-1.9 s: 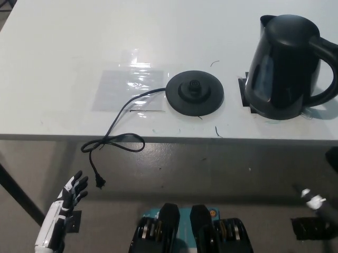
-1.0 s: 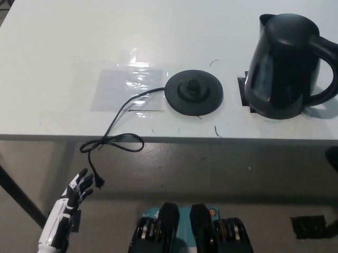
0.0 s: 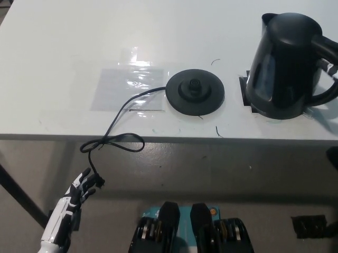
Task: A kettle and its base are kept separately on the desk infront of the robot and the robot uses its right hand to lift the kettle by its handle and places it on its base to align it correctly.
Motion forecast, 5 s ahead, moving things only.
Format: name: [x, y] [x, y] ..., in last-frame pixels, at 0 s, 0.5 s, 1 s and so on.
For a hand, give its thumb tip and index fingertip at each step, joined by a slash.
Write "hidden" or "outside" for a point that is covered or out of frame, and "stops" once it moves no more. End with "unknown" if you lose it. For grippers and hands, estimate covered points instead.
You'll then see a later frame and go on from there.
black electric kettle: [289, 66] [289, 66] [289, 66] [301, 64] [309, 61] [300, 47] [264, 27] [231, 29] [207, 38] [202, 45] [200, 49]
right robot hand: [318, 62]/[337, 50] [304, 86]/[337, 62] [301, 92]/[329, 67] [324, 51]/[335, 40] outside [334, 15]/[337, 8] [314, 10]/[323, 3] [278, 14]/[289, 5] [249, 23]/[260, 12] [242, 27]/[252, 17] [238, 30]/[249, 20]

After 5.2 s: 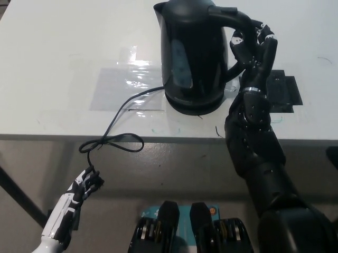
black electric kettle: [200, 49] [203, 51] [208, 54] [206, 57] [199, 58] [194, 58] [196, 58] [197, 59] [198, 59] stops
right robot hand: [238, 31]/[249, 21] [243, 35]/[256, 27] [250, 43]/[264, 34] [247, 47]/[260, 36] [238, 46]/[250, 34] [232, 41]/[242, 26] [230, 41]/[248, 22] [228, 45]/[250, 24] [234, 41]/[255, 14] [246, 34]/[270, 0] [269, 32]/[294, 0]

